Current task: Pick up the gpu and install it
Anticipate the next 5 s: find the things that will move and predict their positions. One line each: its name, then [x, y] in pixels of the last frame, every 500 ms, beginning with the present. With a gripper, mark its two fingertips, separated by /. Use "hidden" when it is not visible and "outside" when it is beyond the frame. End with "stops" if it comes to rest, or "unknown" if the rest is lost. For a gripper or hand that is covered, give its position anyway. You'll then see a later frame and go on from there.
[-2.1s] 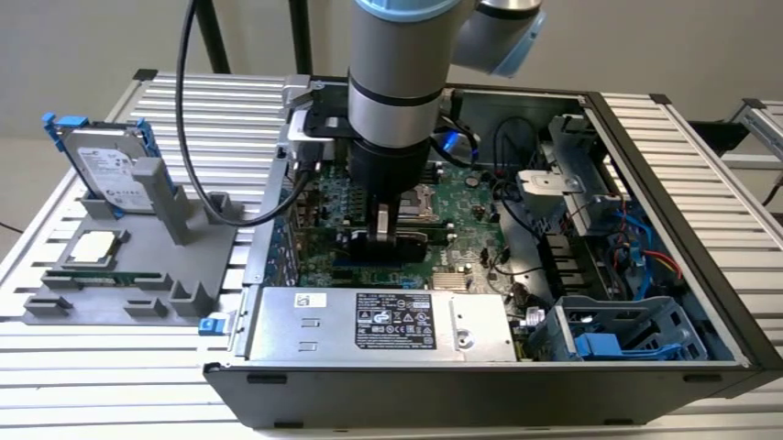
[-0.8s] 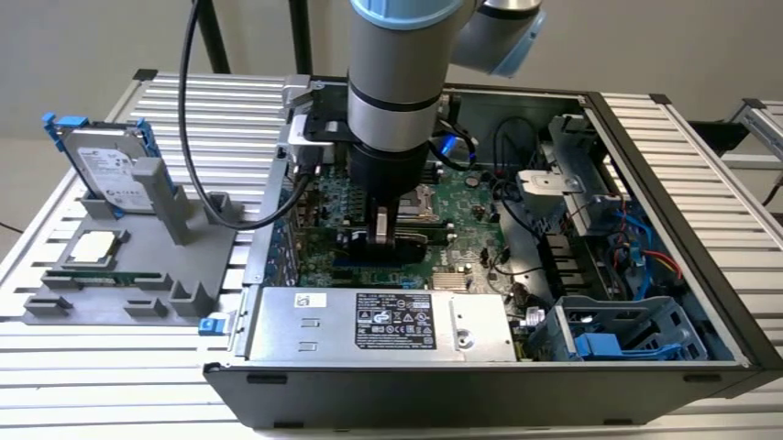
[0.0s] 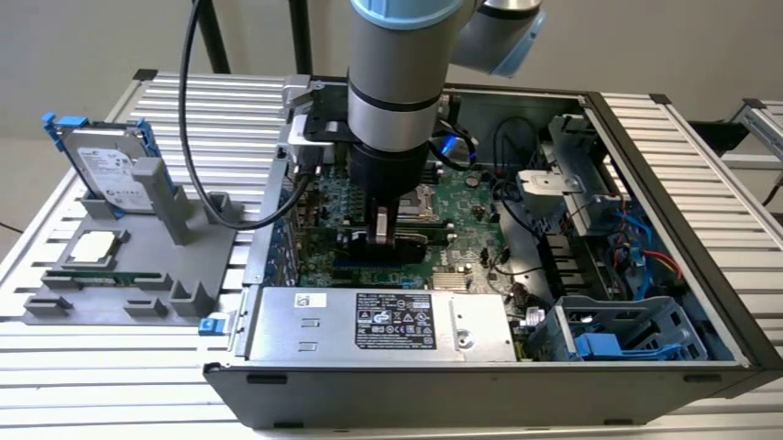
gripper: [377, 248]/[377, 248] [377, 248]/[377, 248] [376, 251]/[376, 251] [376, 252]/[376, 252] [375, 251]/[375, 251] [375, 255]/[375, 255] [374, 257]/[374, 257] [374, 258]/[374, 258] [374, 258]/[374, 258] [374, 258]/[374, 258] [376, 226]/[375, 282]

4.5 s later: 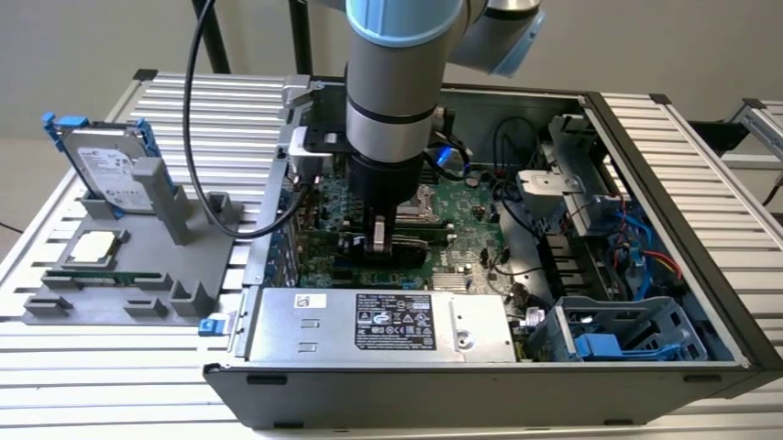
gripper: [374, 258]/[374, 258] [376, 226]/[375, 282] [376, 225]/[375, 282] [377, 217]/[375, 274] [378, 204]/[377, 262] [379, 194]/[378, 252] [377, 228]/[377, 228] stops

